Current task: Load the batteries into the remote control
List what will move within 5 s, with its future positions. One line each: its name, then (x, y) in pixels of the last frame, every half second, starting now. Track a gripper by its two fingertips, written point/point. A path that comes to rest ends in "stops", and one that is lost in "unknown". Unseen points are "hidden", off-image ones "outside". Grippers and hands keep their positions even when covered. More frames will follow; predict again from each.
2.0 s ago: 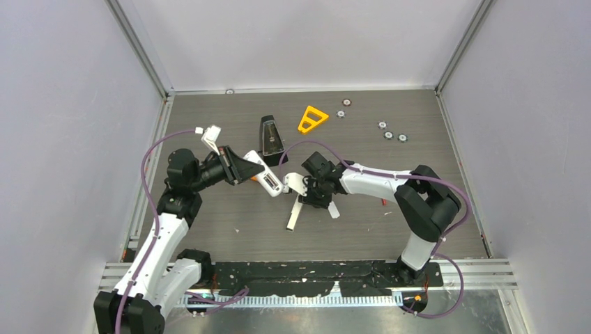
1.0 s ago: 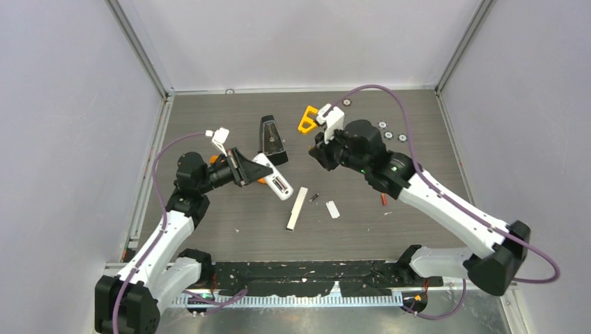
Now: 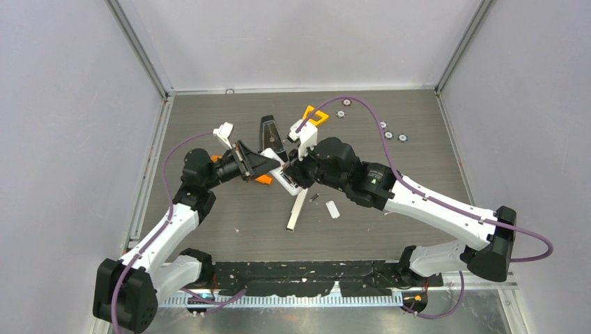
robot's right gripper: (285, 169)/(287, 167) (285, 170)/(287, 168) (285, 174)/(288, 170) (281, 180)/(291, 169) (288, 167)/(310, 154) (279, 169)/(300, 166) (279, 167)/(294, 166) (279, 167)/(291, 167) (280, 166)/(290, 166) (282, 165)/(291, 164) (283, 164)/(292, 160)

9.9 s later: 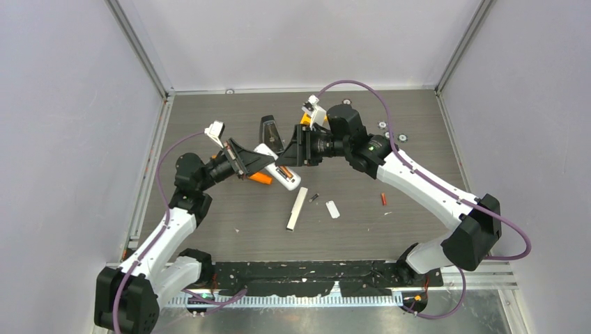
robot's right gripper: (276, 164)/(285, 163) (273, 163)/(286, 162) (277, 160)/(288, 161) (279, 160)/(286, 161) (280, 160)/(286, 160) (282, 161)/(288, 160) (284, 150)/(303, 155) (283, 150)/(300, 163) (275, 156)/(294, 169) stops

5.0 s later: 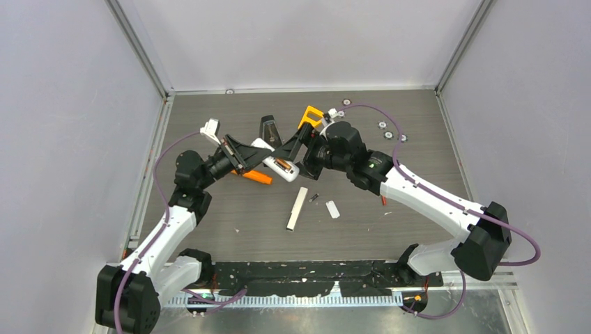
white remote control: (275, 160) (274, 160) (274, 158) (273, 163) (271, 171) (271, 173) (270, 170) (271, 171) (271, 172) (276, 171) (313, 173)
orange battery: (284, 165) (284, 165) (284, 163) (281, 168) (279, 176) (279, 178) (278, 176) hidden hidden hidden hidden
robot's left gripper: (270, 152)/(270, 150) (270, 152)/(270, 150) (269, 150)/(269, 148) (267, 152)/(268, 149) (266, 162)/(267, 161) (268, 165)/(269, 165) (266, 161)/(267, 160) (265, 163)/(266, 161) (265, 163)/(266, 162) (263, 168)/(268, 161) (259, 177)/(269, 170)
robot's right gripper: (273, 154)/(290, 168) (276, 158)/(287, 168) (276, 157)/(285, 165) (286, 148)/(301, 162) (319, 175)/(342, 173) (308, 198)/(328, 189) (290, 187)/(306, 171) (266, 184)/(281, 161) (272, 183)/(280, 171) (278, 182)/(287, 169) (323, 177)/(334, 168)

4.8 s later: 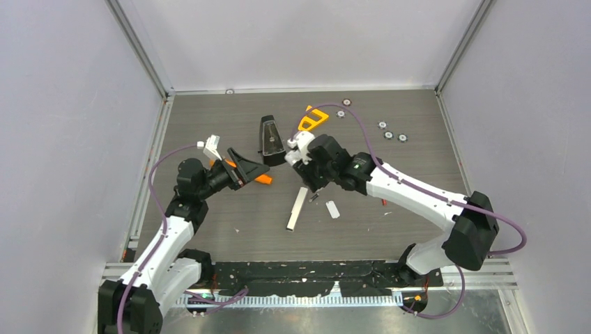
white remote control: (306, 170) (329, 179) (340, 185) stops
small white battery cover: (332, 209) (332, 209) (332, 209) (332, 209) (332, 209) (332, 209) (332, 209) (332, 209) (332, 208) (332, 194) (315, 155)
robot's left gripper: (259, 173)/(268, 166) (267, 192)/(281, 191) (272, 194)/(289, 198) (269, 190)/(287, 194) (259, 186)/(279, 189) (256, 186)/(277, 188) (258, 186)/(278, 189) (258, 186)/(277, 188) (257, 186)/(277, 188) (257, 183)/(277, 187) (269, 163)/(286, 168)
robot's right gripper: (307, 181)/(317, 170) (336, 186)/(346, 177) (343, 197)/(351, 187) (337, 186)/(355, 173) (320, 180)/(335, 184) (326, 195)/(331, 200) (326, 198)/(332, 205) (329, 199)/(332, 203) (329, 200)/(331, 202) (329, 189)/(330, 189) (316, 144)/(317, 144)

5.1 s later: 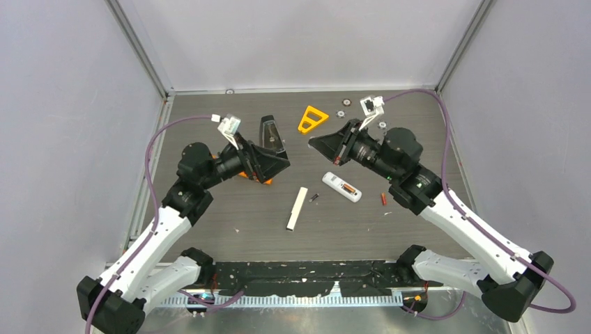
small white battery cover: (309, 143) (311, 162) (299, 171) (295, 172) (290, 171) (288, 170) (300, 164) (304, 164) (307, 165) (313, 166) (325, 171)
robot's left gripper: (276, 152)/(289, 161) (284, 133)/(279, 153) (291, 144)/(275, 174) (296, 149)/(285, 163) (290, 157)/(277, 171) (283, 167)/(282, 168) (297, 162)/(297, 163) (303, 165)/(303, 165) (305, 164)/(305, 164) (304, 162)/(304, 162) (305, 155)/(306, 161)
robot's right gripper: (311, 140)/(311, 140) (313, 169)/(312, 167) (306, 180)/(305, 179) (302, 179)/(301, 178) (297, 175)/(296, 174) (296, 173)/(295, 172) (304, 165)/(298, 140) (308, 165)/(317, 151) (308, 167)/(312, 162) (312, 167)/(316, 162) (314, 163)/(315, 162)

